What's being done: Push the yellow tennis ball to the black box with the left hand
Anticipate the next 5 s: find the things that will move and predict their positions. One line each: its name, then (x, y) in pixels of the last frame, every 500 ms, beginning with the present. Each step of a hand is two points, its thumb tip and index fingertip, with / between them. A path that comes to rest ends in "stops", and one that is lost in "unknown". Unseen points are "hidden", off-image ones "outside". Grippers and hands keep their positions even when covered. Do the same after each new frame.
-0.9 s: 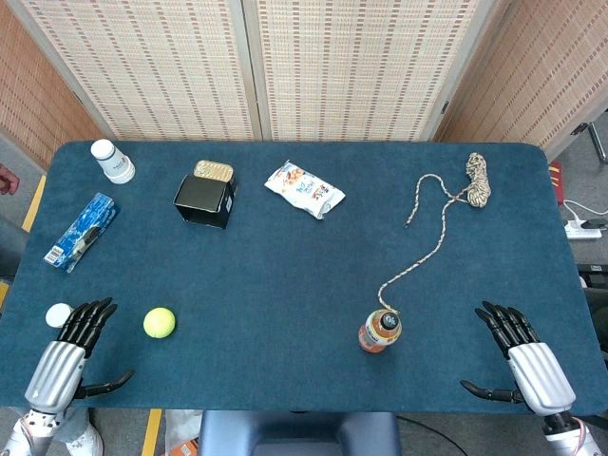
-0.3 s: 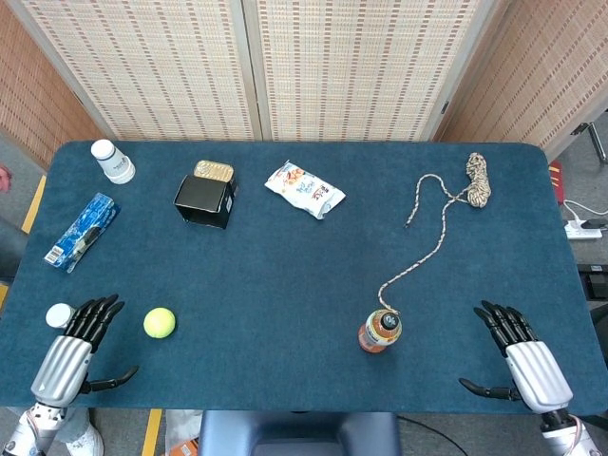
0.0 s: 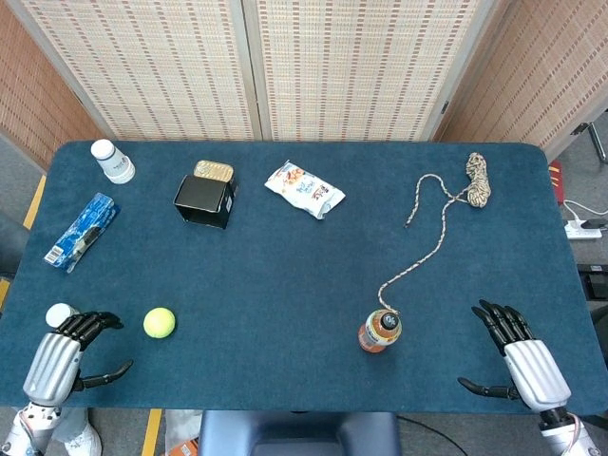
yellow tennis ball: (160, 323) (160, 323) (160, 323) (160, 323) (160, 323) (161, 321) (171, 304) (184, 281) (190, 258) (195, 242) (206, 230)
left robot hand: (132, 361)/(123, 326) (114, 360)/(103, 371) (144, 376)/(132, 384) (160, 361)/(147, 370) (168, 349)/(155, 359) (167, 343)/(155, 353) (174, 326)/(162, 336) (185, 301)/(174, 312) (199, 275)/(187, 286) (199, 254)/(189, 264) (218, 268)/(200, 263)
right robot hand: (458, 379)/(472, 308) (460, 381)/(473, 308) (461, 383)/(474, 310) (460, 382)/(473, 310) (458, 382)/(471, 310) (457, 383)/(469, 310) (456, 382)/(468, 310) (454, 380)/(465, 308) (454, 371)/(467, 302) stops

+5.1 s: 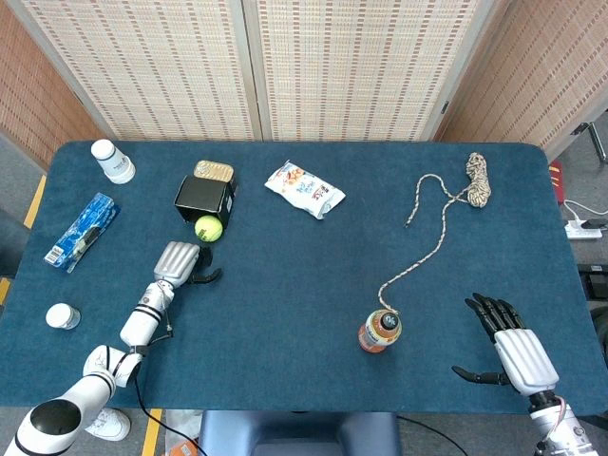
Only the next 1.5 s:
yellow tennis ball: (208, 228) (203, 207) stops
left robot hand: (221, 271)/(202, 262) (219, 260)/(205, 225) (213, 263)/(205, 225) (201, 264)/(193, 226)

